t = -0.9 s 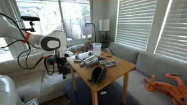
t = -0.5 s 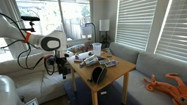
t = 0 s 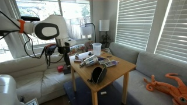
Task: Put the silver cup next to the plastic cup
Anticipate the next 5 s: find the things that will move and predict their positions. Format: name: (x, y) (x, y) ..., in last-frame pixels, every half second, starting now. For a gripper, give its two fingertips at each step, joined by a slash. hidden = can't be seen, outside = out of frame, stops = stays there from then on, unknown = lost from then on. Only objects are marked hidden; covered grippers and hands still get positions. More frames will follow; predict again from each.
gripper: (69, 69)/(68, 64) (72, 65)/(72, 59) (83, 63)/(83, 56) (94, 61)/(93, 56) (95, 61)/(95, 55) (98, 58)/(99, 54) (97, 56)/(98, 54) (97, 57)/(98, 55) (93, 58)/(95, 57) (92, 60)/(93, 60) (94, 59)/(94, 59)

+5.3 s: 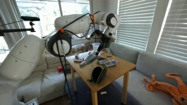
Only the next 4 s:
silver cup: (91, 57) (96, 45) (102, 42) (104, 42) (106, 42) (111, 45) (113, 49) (112, 51) (111, 52)
gripper: (96, 56)/(96, 56) (100, 39)/(100, 39) (104, 35)/(104, 35) (105, 37)/(105, 37) (107, 36)/(107, 36) (114, 40)/(114, 39) (115, 45)/(115, 45) (112, 48)/(112, 48) (111, 48)/(112, 47)

